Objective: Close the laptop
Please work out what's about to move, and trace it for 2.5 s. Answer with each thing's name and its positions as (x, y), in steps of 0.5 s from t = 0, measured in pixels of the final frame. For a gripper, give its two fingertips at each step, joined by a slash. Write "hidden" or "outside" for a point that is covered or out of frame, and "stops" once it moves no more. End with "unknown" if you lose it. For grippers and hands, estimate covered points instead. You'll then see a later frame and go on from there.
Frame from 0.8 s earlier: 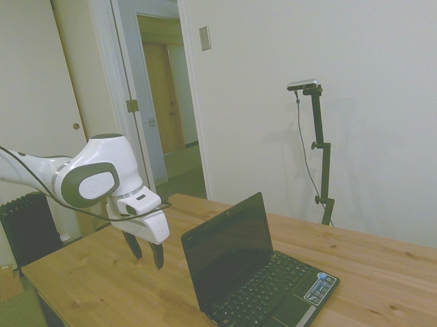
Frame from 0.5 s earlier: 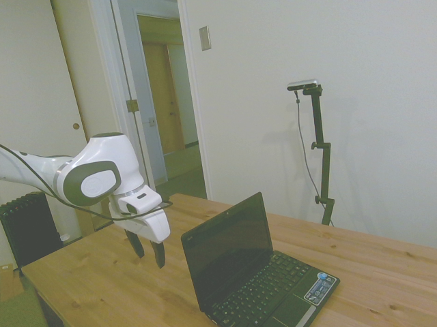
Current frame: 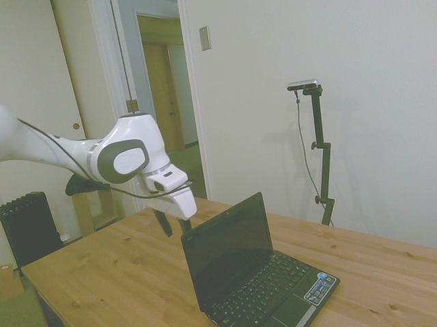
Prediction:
black laptop: (251, 268) (251, 268) (251, 268) (251, 268) (254, 269) (265, 281)
gripper: (189, 243)/(171, 235) (219, 221)/(201, 214) (220, 220)/(204, 213) (217, 224)/(208, 219) (215, 232)/(213, 230) (242, 264)/(242, 264)

